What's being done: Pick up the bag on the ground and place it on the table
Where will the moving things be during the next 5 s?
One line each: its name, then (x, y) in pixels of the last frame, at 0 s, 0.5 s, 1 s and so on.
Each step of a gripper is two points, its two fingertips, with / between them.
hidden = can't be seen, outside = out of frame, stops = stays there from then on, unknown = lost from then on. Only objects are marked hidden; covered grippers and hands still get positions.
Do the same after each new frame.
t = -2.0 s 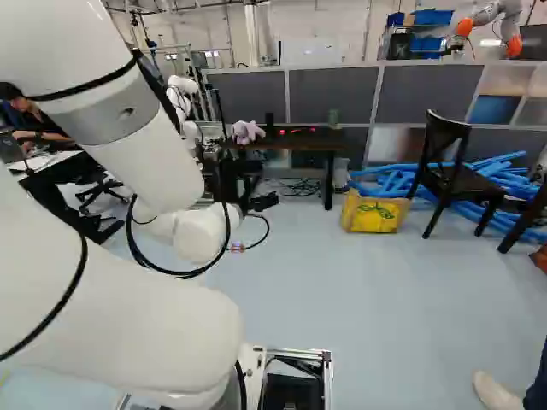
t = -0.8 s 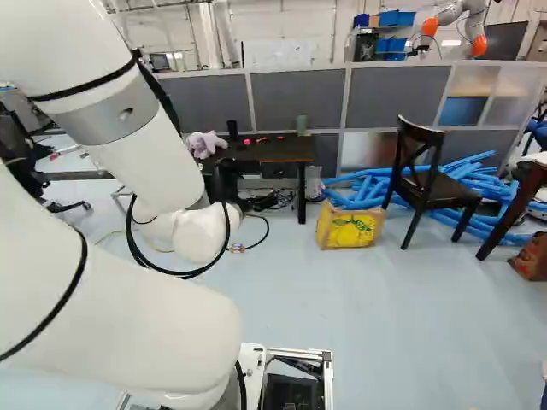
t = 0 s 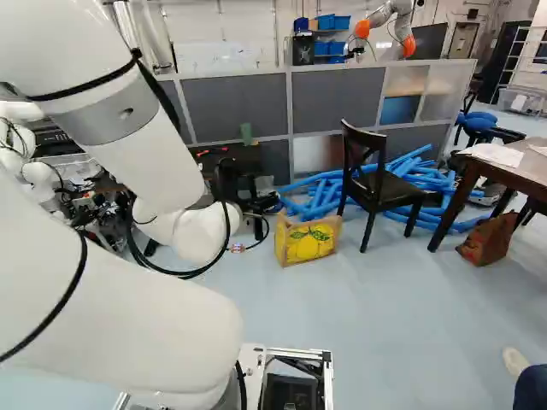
yellow lemon-print tote bag: (308, 239) (301, 255) (297, 271) stops
black gripper with orange fingertips: (278, 199)/(246, 184) (278, 199)/(246, 184) (278, 199)/(246, 184) (283, 195)/(252, 182) (291, 197)/(261, 183) (297, 199)/(268, 186) (301, 203)/(273, 190) (304, 208)/(277, 196) (308, 214)/(281, 201) (312, 218)/(285, 206) (314, 225)/(288, 213)

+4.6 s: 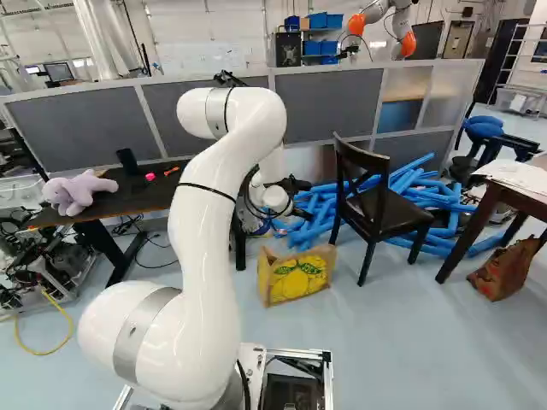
black gripper with orange fingertips: (313, 219)/(286, 207) (315, 226)/(289, 214) (317, 233)/(292, 221) (315, 243)/(291, 230) (312, 252)/(290, 239) (309, 259)/(288, 245) (308, 265)/(287, 252) (306, 270)/(287, 256) (305, 273)/(287, 259) (302, 270)/(290, 261) (299, 266)/(294, 262)

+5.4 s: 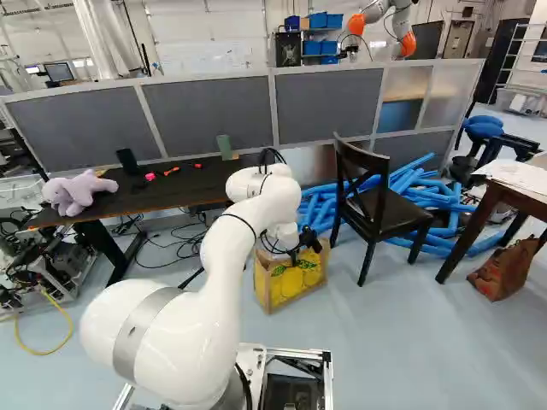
yellow lemon-print tote bag: (291, 275) (284, 279) (279, 281) (275, 283) (271, 286) (268, 285) (266, 284) (264, 281) (261, 278) (259, 273) (257, 269)
black gripper with orange fingertips: (295, 266)/(291, 263) (291, 268)/(287, 266) (286, 272)/(283, 269) (283, 272)/(280, 270) (280, 273)/(277, 271) (278, 272)/(274, 270) (276, 270)/(273, 267) (275, 266)/(272, 263) (274, 263)/(270, 260) (272, 259)/(269, 257) (271, 253)/(268, 251)

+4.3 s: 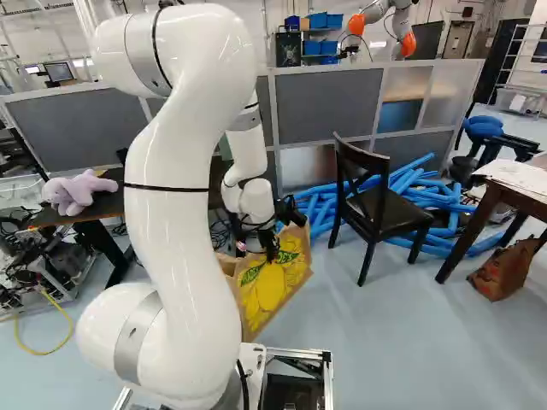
yellow lemon-print tote bag: (260, 275) (258, 270) (256, 266) (254, 261) (251, 255) (249, 248) (246, 242) (244, 236) (241, 228) (238, 220) (236, 211)
black gripper with orange fingertips: (273, 261)/(269, 259) (272, 256)/(268, 253) (271, 250)/(267, 247) (270, 244)/(266, 242) (269, 239)/(264, 236) (267, 233)/(263, 230) (266, 226)/(261, 223) (264, 219)/(260, 216) (262, 211)/(258, 209) (260, 203)/(256, 200) (259, 192)/(254, 189)

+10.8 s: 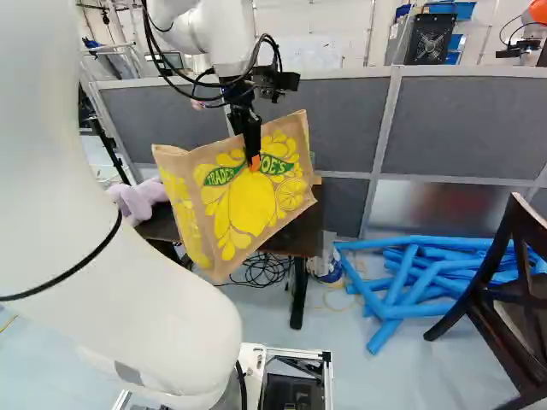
yellow lemon-print tote bag: (232, 191) (232, 190) (231, 189) (226, 186) (222, 187) (221, 192) (224, 197) (228, 201) (232, 206) stops
black gripper with orange fingertips: (256, 171)/(251, 168) (256, 171)/(251, 168) (255, 170)/(250, 167) (250, 167)/(245, 165) (244, 168)/(240, 165) (241, 174)/(238, 171) (244, 180)/(241, 177) (246, 184)/(243, 182) (249, 187)/(241, 182) (253, 184)/(237, 176) (256, 179)/(231, 169)

